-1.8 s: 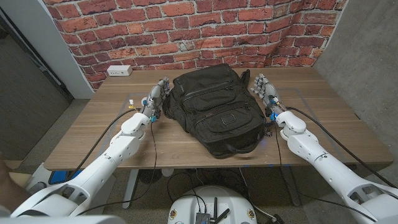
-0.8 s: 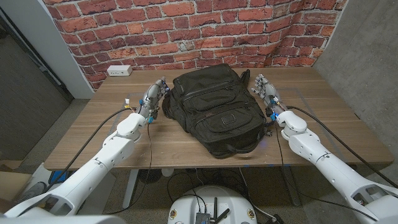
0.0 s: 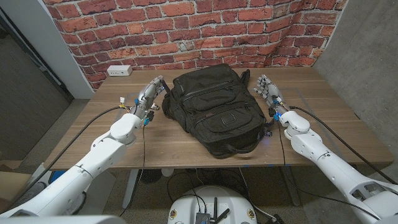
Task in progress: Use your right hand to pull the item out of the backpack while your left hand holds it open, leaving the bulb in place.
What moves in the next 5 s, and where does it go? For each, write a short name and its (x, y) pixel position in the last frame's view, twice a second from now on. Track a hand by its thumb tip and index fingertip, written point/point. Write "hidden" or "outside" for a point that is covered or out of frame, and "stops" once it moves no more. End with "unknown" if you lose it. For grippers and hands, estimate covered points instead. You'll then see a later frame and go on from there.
left robot hand: (163, 86)/(162, 77) (166, 82)/(163, 75) (169, 79)/(165, 73) (175, 82)/(171, 73) (180, 86)/(176, 73) (186, 93)/(183, 77) (192, 101)/(190, 82) (197, 110)/(198, 89) (199, 118)/(203, 94) (200, 125)/(207, 99) (201, 130)/(212, 104)
right robot hand: (254, 89)/(259, 79) (254, 88)/(258, 78) (253, 87)/(257, 77) (252, 86)/(257, 76) (252, 85)/(256, 76) (251, 85)/(256, 76) (251, 86)/(255, 76) (250, 86)/(254, 76) (249, 86)/(253, 76) stops

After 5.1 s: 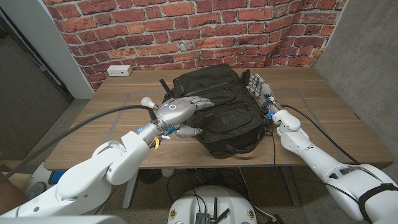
left robot hand: (201, 131)/(213, 105) (202, 136)/(216, 110) (202, 141)/(216, 115) (201, 145)/(215, 119) (202, 149)/(215, 123) (203, 149)/(217, 123) (207, 147)/(218, 124) (207, 145)/(218, 124) (207, 143)/(217, 124) (207, 139)/(214, 124) (206, 134)/(211, 124)

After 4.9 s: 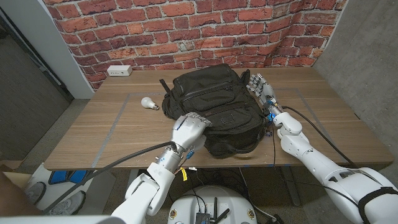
left robot hand: (206, 135)/(211, 124) (206, 129)/(210, 120) (205, 123)/(208, 115) (203, 115)/(207, 107) (202, 108)/(205, 100) (201, 102)/(203, 95) (199, 95)/(200, 87) (198, 89)/(198, 81) (197, 82)/(196, 74) (197, 76)/(194, 68) (196, 72)/(193, 64)
right robot hand: (247, 86)/(251, 77) (247, 86)/(252, 77) (248, 86)/(252, 78) (249, 87)/(254, 78) (251, 88)/(256, 78) (252, 88)/(257, 79) (253, 90)/(257, 80) (254, 90)/(257, 80) (255, 90)/(258, 80) stops

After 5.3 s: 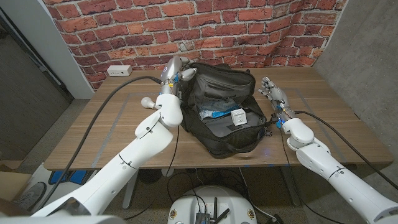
black backpack: (220, 108) (220, 107) (221, 106) (221, 105) (218, 103) stops
white cube power adapter: (239, 117) (239, 117) (239, 116) (238, 116) (234, 116) stops
left robot hand: (196, 70)/(192, 62) (196, 67)/(192, 60) (196, 64)/(191, 57) (196, 62)/(191, 55) (195, 58)/(189, 52) stops
right robot hand: (259, 90)/(262, 81) (262, 91)/(265, 82) (266, 91)/(268, 82) (269, 93)/(270, 83) (269, 96)/(267, 86) (263, 96)/(264, 87) (258, 95)/(261, 89) (252, 95)/(259, 90) (245, 99)/(252, 93) (238, 103)/(246, 95) (233, 106)/(239, 96)

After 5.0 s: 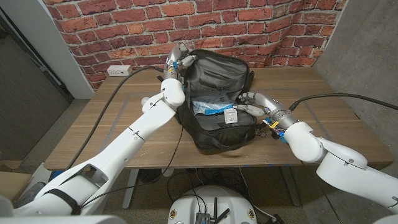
right robot hand: (233, 106)/(239, 96) (227, 110)/(234, 98) (225, 113)/(233, 98) (224, 115)/(233, 99) (223, 117)/(233, 101) (224, 119)/(233, 103) stops

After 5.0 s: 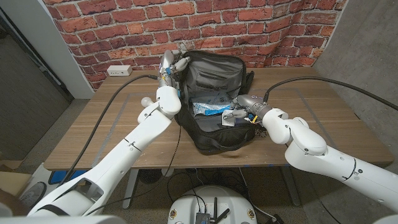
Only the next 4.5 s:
white cube power adapter: (229, 118) (229, 116) (232, 113) (235, 111) (240, 110) (245, 108) (251, 106) (257, 105) (262, 104) (267, 101)
right robot hand: (223, 118)/(231, 105) (224, 115)/(232, 103) (226, 112)/(234, 101) (229, 110)/(238, 99) (234, 108)/(242, 98) (239, 106)/(247, 96) (245, 105)/(253, 95) (251, 104)/(259, 94) (256, 103)/(264, 93) (261, 101)/(269, 91)

